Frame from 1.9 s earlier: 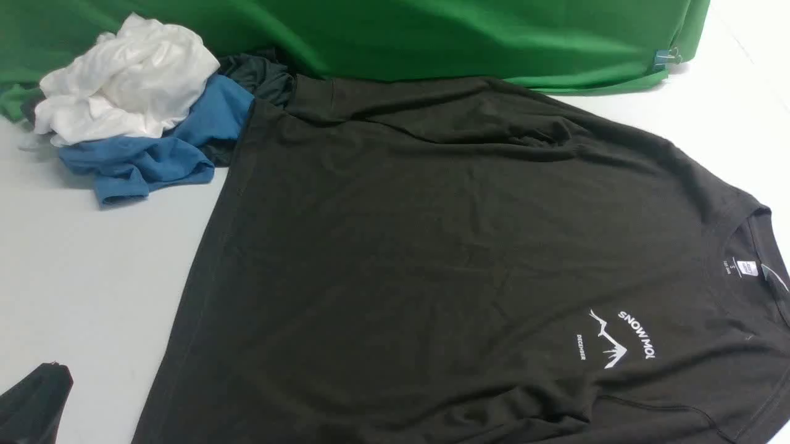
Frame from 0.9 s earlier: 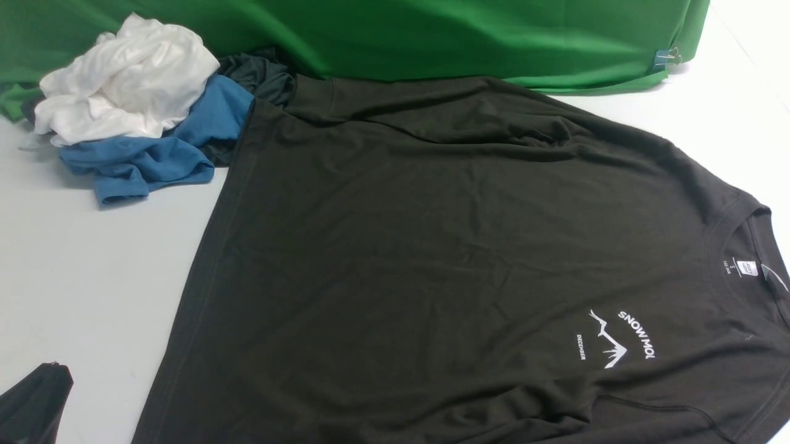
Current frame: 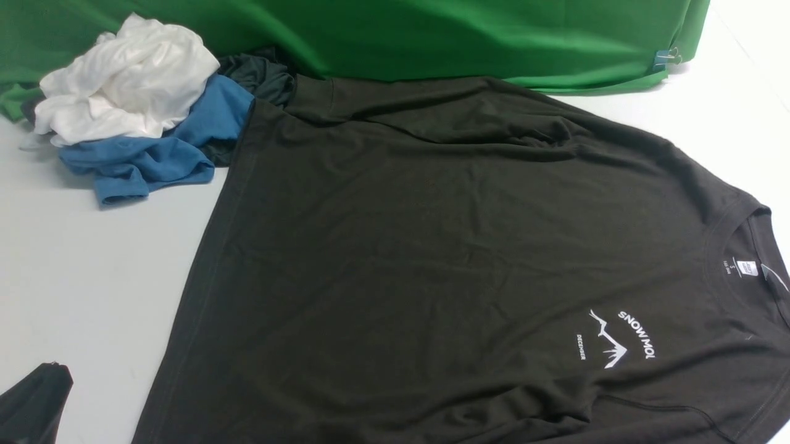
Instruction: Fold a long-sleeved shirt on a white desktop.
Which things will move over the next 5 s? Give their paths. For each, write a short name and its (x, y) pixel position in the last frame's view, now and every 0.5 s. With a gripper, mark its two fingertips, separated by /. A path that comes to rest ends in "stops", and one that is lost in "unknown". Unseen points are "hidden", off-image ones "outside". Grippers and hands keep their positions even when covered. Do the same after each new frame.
robot's left gripper: (53, 379)/(57, 379) (53, 379)/(57, 379) outside (109, 246)/(112, 247) (321, 404)/(323, 407) (294, 436)/(296, 440) outside outside outside outside outside
robot's right gripper: outside outside outside outside outside outside (747, 351)/(758, 336) (758, 328)/(766, 305) (757, 327)/(765, 302) (750, 314)/(759, 287) (749, 312)/(758, 284)

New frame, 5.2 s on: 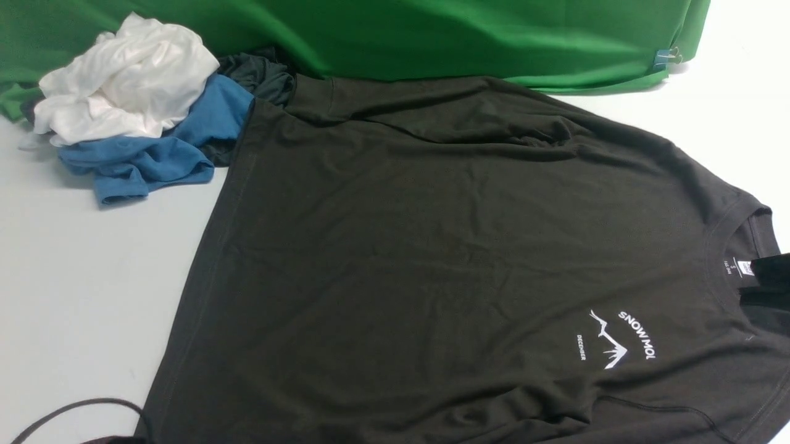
black long-sleeved shirt: (452, 279) (451, 278) (450, 275) (447, 272) (442, 266) (435, 260) stops
robot's left gripper: outside outside (262, 318)/(264, 321) (276, 259)/(278, 262) (251, 194)/(272, 236) (255, 163)/(285, 208) (261, 166)/(297, 208) (269, 279)/(292, 302) (287, 281)/(310, 305) (294, 289)/(297, 293) (266, 260)/(268, 263)
robot's right gripper: (748, 312)/(759, 284) (747, 312)/(758, 284) (704, 306)/(715, 280) (671, 312)/(682, 285) (660, 327)/(671, 300) (654, 329)/(666, 303) (610, 350)/(626, 327) (605, 342)/(620, 318) (601, 343)/(616, 319) stops

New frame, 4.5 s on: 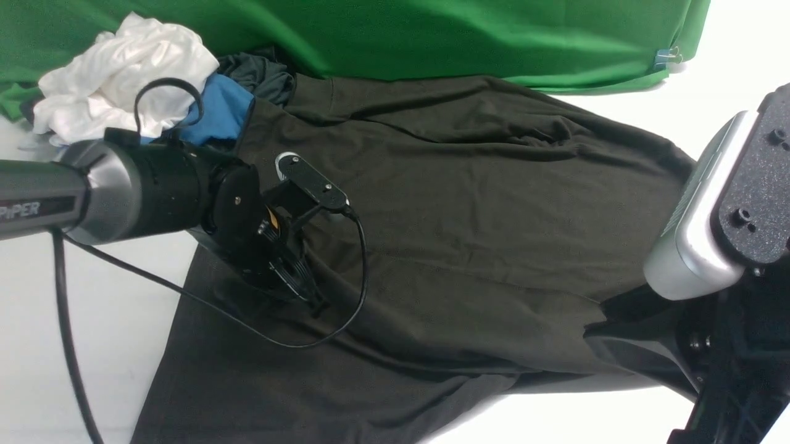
robot's left gripper: (294, 289)/(297, 293) (266, 260)/(268, 263) (220, 225)/(240, 246) (176, 203)/(210, 233) (217, 184)/(219, 184) (180, 257)/(183, 258) (179, 260)/(181, 261) (179, 263)/(181, 264) (179, 261)/(181, 263) (179, 259)/(181, 261) (187, 274)/(189, 275)
robot's right gripper: (600, 344)/(615, 320) (598, 343)/(613, 319) (593, 351)/(608, 327) (594, 333)/(613, 309) (553, 167)/(573, 156) (508, 67)/(536, 50) (492, 85)/(519, 69) (490, 119)/(508, 107) (492, 101)/(494, 100) (484, 49)/(501, 43) (474, 101)/(506, 93)

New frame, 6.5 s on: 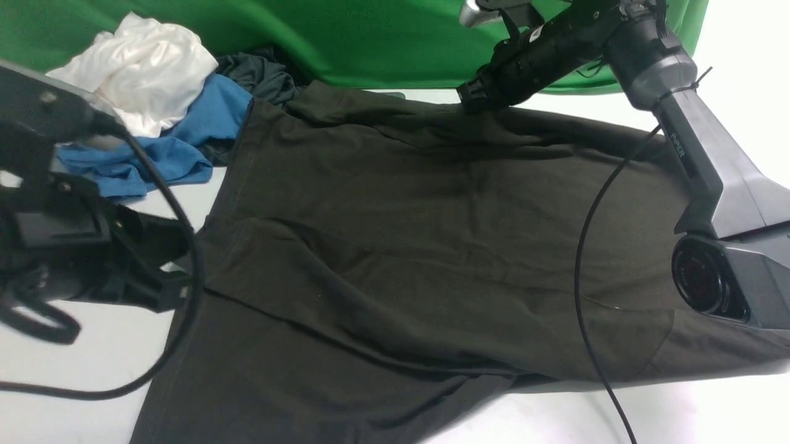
robot's left gripper: (179, 237)/(181, 238) (185, 223)/(187, 224) (196, 215)/(198, 216) (291, 59)/(293, 60) (319, 51)/(338, 61) (327, 96)/(346, 107) (348, 69)/(349, 70) (349, 64)/(352, 67) (351, 84)/(373, 104) (369, 104)/(370, 105) (360, 74)/(362, 75)
robot's right gripper: (470, 111)/(472, 111) (448, 125)/(450, 124) (441, 191)/(475, 177) (531, 182)/(550, 175) (534, 214)/(553, 204) (484, 276)/(502, 261) (487, 278)/(504, 263) (488, 278)/(506, 263) (489, 281)/(506, 266) (488, 282)/(506, 268) (501, 262)/(519, 246)

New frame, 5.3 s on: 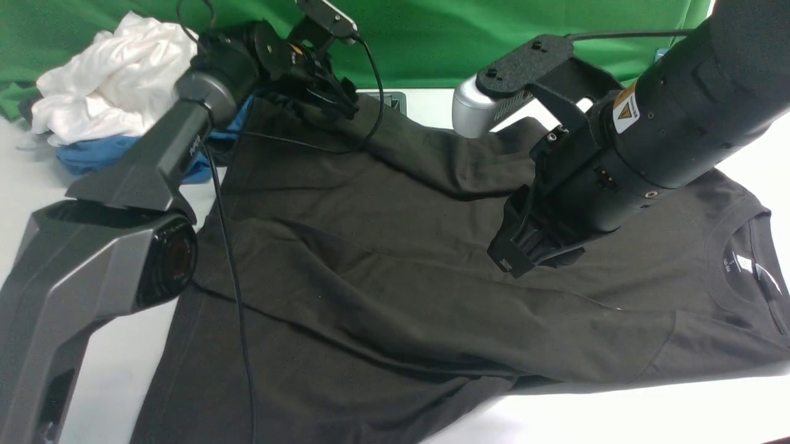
robot's left gripper: (329, 80)/(355, 101) (350, 108)/(358, 114) (361, 85)/(362, 86) (359, 113)/(366, 120) (365, 136)/(376, 149) (365, 104)/(367, 106) (361, 115)/(374, 119) (343, 62)/(379, 78) (348, 101)/(374, 117) (360, 118)/(362, 119) (343, 99)/(344, 99)
robot's right gripper: (502, 262)/(520, 247) (502, 262)/(520, 246) (496, 264)/(515, 249) (496, 264)/(514, 249) (496, 264)/(514, 249) (496, 265)/(515, 250) (499, 268)/(517, 253) (499, 269)/(517, 253) (486, 283)/(503, 266) (475, 301)/(492, 282) (476, 302)/(493, 283)

